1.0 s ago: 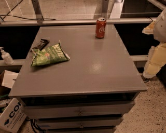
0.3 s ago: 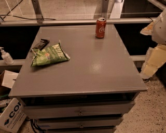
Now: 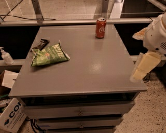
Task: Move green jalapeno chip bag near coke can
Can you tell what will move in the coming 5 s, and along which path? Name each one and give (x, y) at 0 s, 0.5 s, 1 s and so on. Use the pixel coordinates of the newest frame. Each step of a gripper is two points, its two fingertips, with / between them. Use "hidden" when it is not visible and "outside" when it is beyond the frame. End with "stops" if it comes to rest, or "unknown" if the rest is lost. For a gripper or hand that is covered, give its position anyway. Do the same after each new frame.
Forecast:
green jalapeno chip bag: (49, 55) (49, 55) (49, 55) (49, 55) (49, 55) (49, 55) (49, 55) (48, 56) (44, 58) (57, 53) (69, 48)
robot gripper: (133, 80)/(133, 37) (111, 84)/(115, 44) (97, 84)/(104, 47) (89, 82)/(97, 48) (80, 79)/(90, 49) (67, 77)/(79, 48) (56, 74)/(68, 47) (49, 69)/(60, 46) (46, 62)/(53, 50) (59, 57)/(66, 46) (72, 51)/(78, 42)

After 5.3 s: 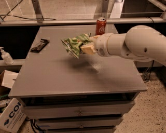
green jalapeno chip bag: (78, 45) (79, 44) (84, 41) (92, 37) (97, 36) (99, 36) (100, 36) (101, 37) (101, 38) stops
robot gripper: (81, 48)/(87, 39) (82, 47)/(88, 39) (87, 43)/(93, 35) (95, 39)/(101, 32) (100, 37)/(105, 31) (101, 37)/(107, 31) (102, 38)/(108, 32) (103, 39)/(109, 33) (102, 42)/(112, 31) (99, 46)/(116, 28) (101, 44)/(123, 25)

